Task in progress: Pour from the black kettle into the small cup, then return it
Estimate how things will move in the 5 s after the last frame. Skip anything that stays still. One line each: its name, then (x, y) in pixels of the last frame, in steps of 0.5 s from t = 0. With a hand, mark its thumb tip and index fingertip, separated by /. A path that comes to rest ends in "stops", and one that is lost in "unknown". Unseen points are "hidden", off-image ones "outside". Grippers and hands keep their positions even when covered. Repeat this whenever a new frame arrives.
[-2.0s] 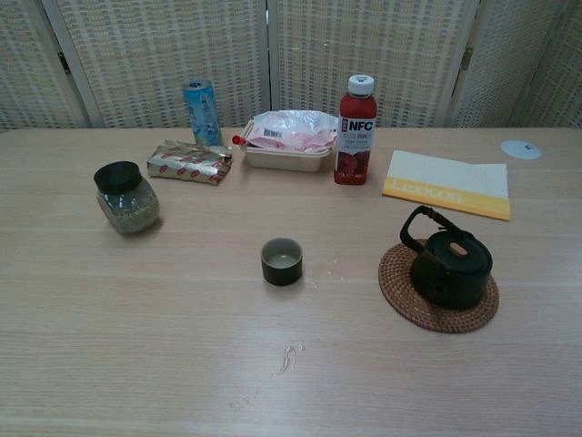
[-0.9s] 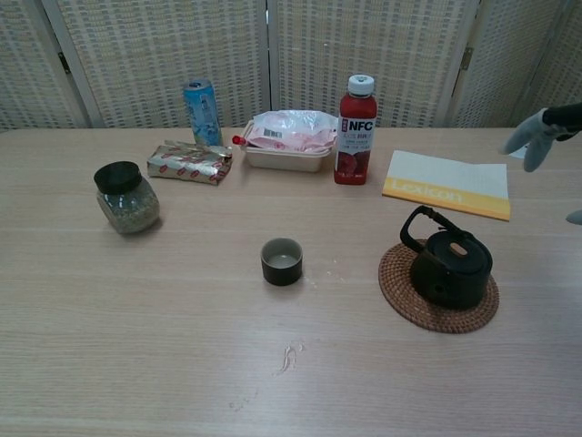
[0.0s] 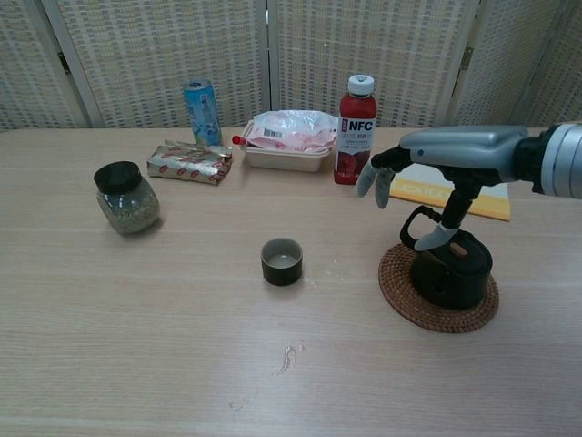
black kettle: (449, 264) (449, 264) (451, 265) (460, 269) (461, 269) (464, 270) (468, 273) (468, 273) (454, 266) (416, 246) (416, 246)
round woven coaster: (438, 285) (438, 285) (440, 286) (448, 290) (449, 290) (449, 290) (449, 290) (449, 290) (436, 282) (401, 260) (401, 260)
silver robot hand: (416, 247)/(382, 206) (417, 268)/(387, 232) (423, 270)/(398, 236) (431, 271)/(413, 240) (452, 263)/(440, 232) (504, 276)/(474, 233) (542, 284)/(476, 226) (570, 279)/(509, 208) (518, 276)/(465, 208) (467, 258)/(420, 196) (502, 250)/(448, 185)

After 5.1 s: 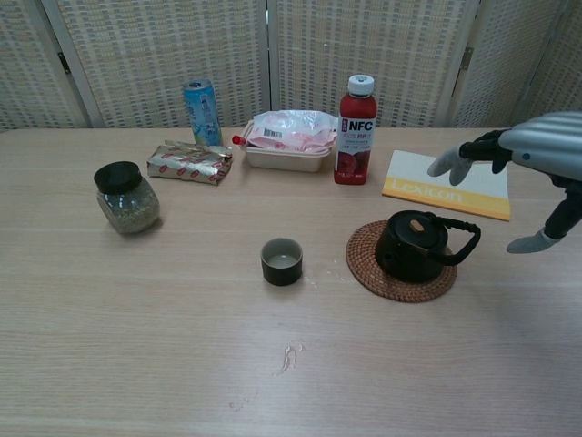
silver robot hand: (509, 249)/(454, 183) (501, 261)/(446, 198) (502, 280)/(446, 218) (476, 289)/(433, 233) (464, 288)/(429, 236) (461, 296)/(432, 250) (463, 299)/(442, 258) (464, 298)/(444, 259) (467, 306)/(447, 267) (468, 314)/(457, 280) (474, 323)/(467, 287)

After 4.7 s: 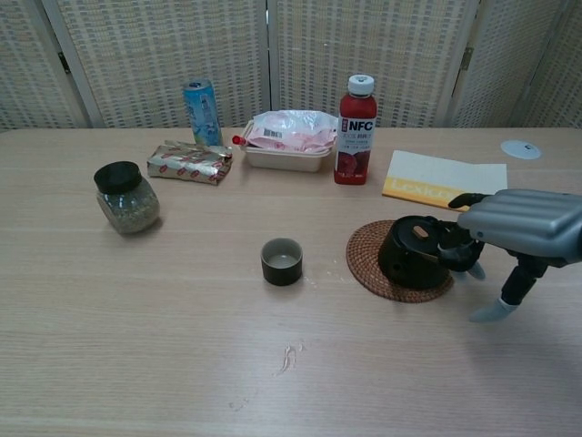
black kettle: (420, 251) (421, 252) (419, 252) (416, 250) (434, 259) (432, 247) (430, 235) (422, 223) (391, 211) (348, 202) (320, 198)
silver robot hand: (472, 318)/(461, 280) (475, 327)/(471, 291) (470, 294)/(478, 265) (435, 285)/(461, 244) (413, 259)/(457, 218) (403, 227)/(453, 200) (398, 200)/(448, 186) (395, 184)/(440, 177) (360, 179)/(400, 169) (308, 183)/(342, 169) (276, 192)/(306, 174)

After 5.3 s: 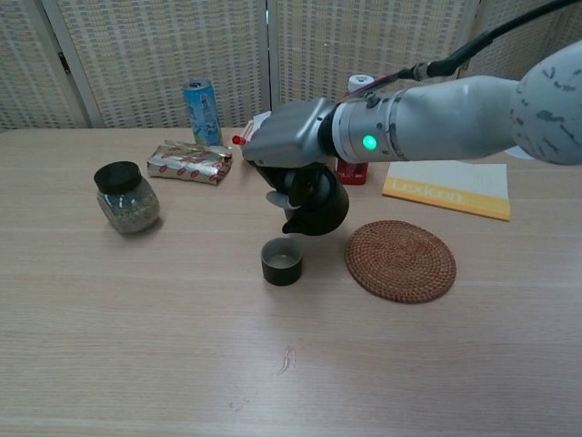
black kettle: (314, 196) (307, 194) (303, 196) (302, 193) (302, 192) (301, 193) (299, 194) (304, 198) (312, 208) (340, 192) (386, 205)
silver robot hand: (267, 196)/(297, 177) (260, 201)/(288, 180) (256, 208)/(283, 186) (256, 208)/(282, 186) (257, 210)/(282, 188) (257, 214)/(281, 191) (256, 215)/(279, 193) (258, 214)/(284, 193) (264, 211)/(293, 192) (296, 173)/(329, 157) (348, 174)/(387, 158)

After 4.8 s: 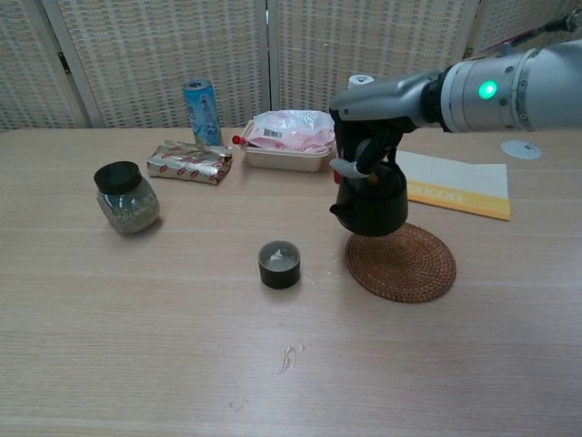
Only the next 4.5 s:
black kettle: (371, 193) (407, 223) (412, 236) (413, 240) (412, 242) stops
silver robot hand: (331, 163)/(369, 147) (375, 190)/(414, 174) (382, 204)/(421, 190) (383, 209)/(422, 195) (385, 230)/(422, 199) (391, 245)/(422, 206) (395, 246)/(415, 214) (394, 237)/(390, 198) (437, 194)/(417, 140) (555, 179)/(547, 124)

